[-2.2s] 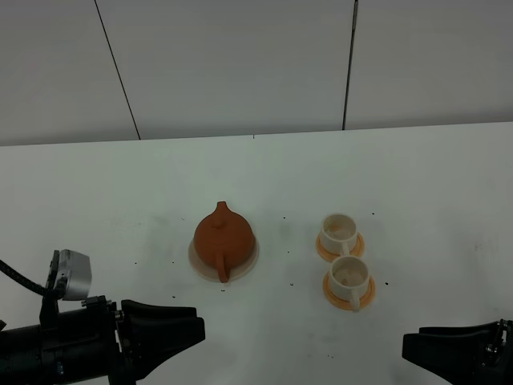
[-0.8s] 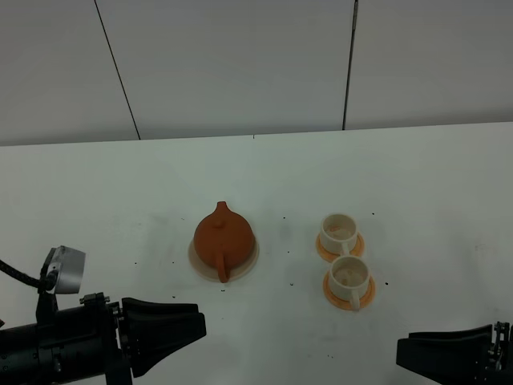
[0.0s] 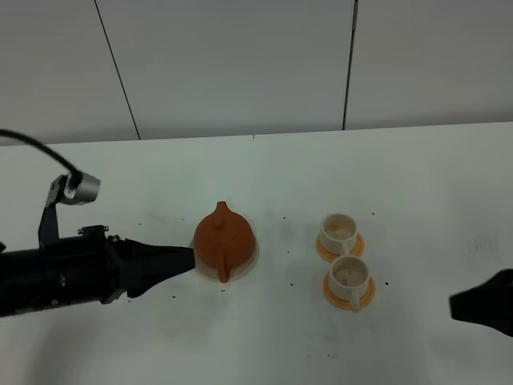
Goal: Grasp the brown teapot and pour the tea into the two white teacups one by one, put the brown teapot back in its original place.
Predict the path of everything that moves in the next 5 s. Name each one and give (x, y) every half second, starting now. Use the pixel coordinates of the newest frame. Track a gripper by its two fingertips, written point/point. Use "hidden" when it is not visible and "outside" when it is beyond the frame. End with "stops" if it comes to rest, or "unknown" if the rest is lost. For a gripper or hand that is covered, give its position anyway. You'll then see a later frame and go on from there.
left gripper: (194, 260)/(191, 255) (160, 272)/(161, 265) (138, 258)/(128, 244) (169, 269)/(159, 257) (170, 292)/(158, 277) (175, 296)/(162, 282) (184, 287)/(168, 278) (193, 278)/(174, 273) (221, 275)/(202, 274) (235, 276)/(217, 276) (209, 269)/(187, 268)

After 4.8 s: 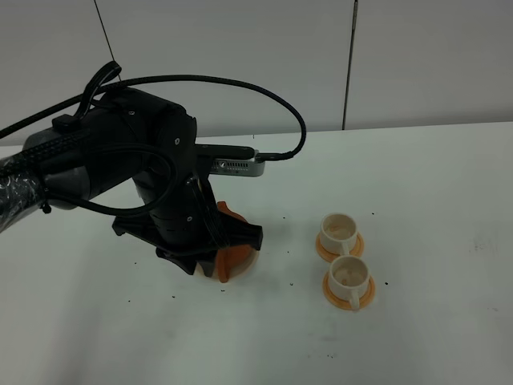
left gripper: (209, 274)/(190, 272) (210, 258)/(181, 259) (218, 264)/(190, 267) (220, 266)/(192, 270) (222, 263)/(195, 266) (224, 269)/(197, 272) (228, 269)/(202, 271) (232, 269)/(206, 271) stops

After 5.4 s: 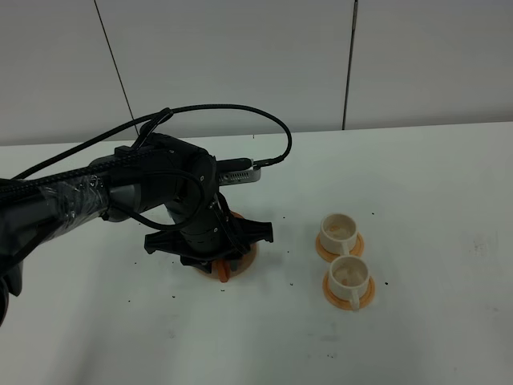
brown teapot: (224, 241) (225, 239) (226, 237) (227, 235) (227, 232) (227, 229) (227, 227) (232, 214) (244, 201) (257, 202) (266, 203)
left gripper: (233, 269)/(208, 271) (232, 267)/(212, 269) (231, 265)/(216, 266) (229, 263)/(219, 264) (229, 259)/(219, 260) (229, 255)/(219, 256) (226, 252)/(216, 253) (222, 237)/(213, 236) (221, 219)/(214, 214) (226, 213)/(221, 207) (233, 211)/(229, 204)

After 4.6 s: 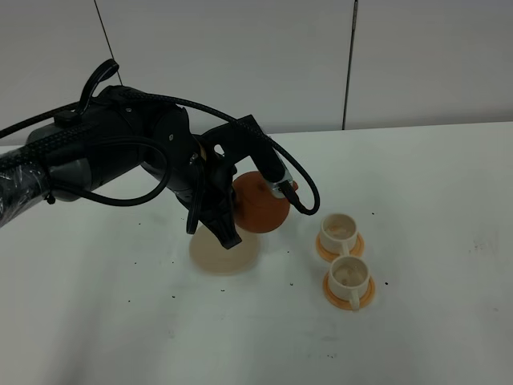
brown teapot: (258, 202) (267, 204) (275, 224) (283, 230) (289, 235) (293, 242) (297, 239) (299, 241) (306, 241) (307, 246) (304, 246)
left gripper: (227, 213)/(222, 206) (234, 211)/(231, 204) (241, 226)/(240, 218) (249, 228)/(249, 220) (255, 230)/(256, 222) (258, 234)/(260, 226) (263, 231)/(265, 223) (265, 233)/(267, 225) (271, 233)/(273, 225) stops

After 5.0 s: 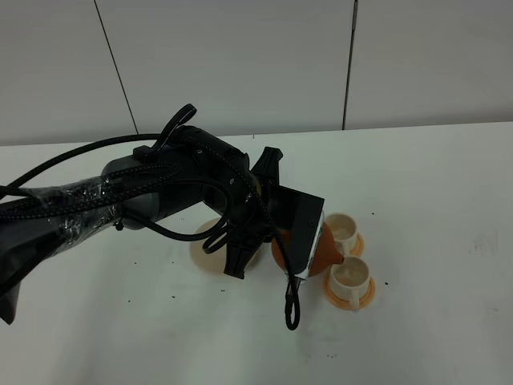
brown teapot: (304, 246) (303, 243) (304, 241) (306, 237) (312, 235) stops
left gripper: (270, 237)/(273, 229) (270, 232)/(273, 224) (271, 229)/(274, 221) (274, 224)/(277, 216) (280, 222)/(283, 214) (280, 222)/(283, 214) (278, 220)/(281, 212) stops

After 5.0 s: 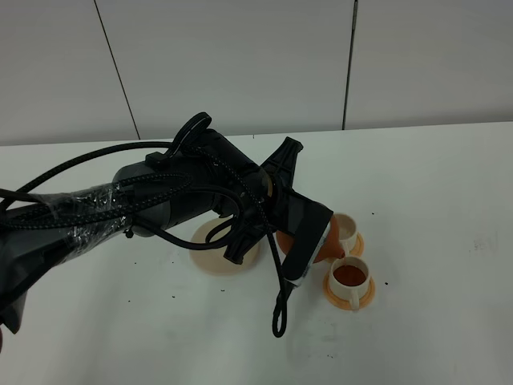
brown teapot: (309, 233) (309, 232) (310, 233) (311, 233) (312, 233) (312, 233) (312, 233) (312, 233) (316, 234) (317, 236) (326, 230)
left gripper: (277, 217)/(281, 209) (278, 216)/(282, 209) (280, 216)/(284, 209) (280, 216)/(285, 209) (281, 216)/(286, 209) (281, 216)/(286, 209) (281, 216)/(286, 209) (281, 216)/(286, 209) (284, 218)/(288, 211) (284, 222)/(288, 214) (292, 222)/(294, 214)

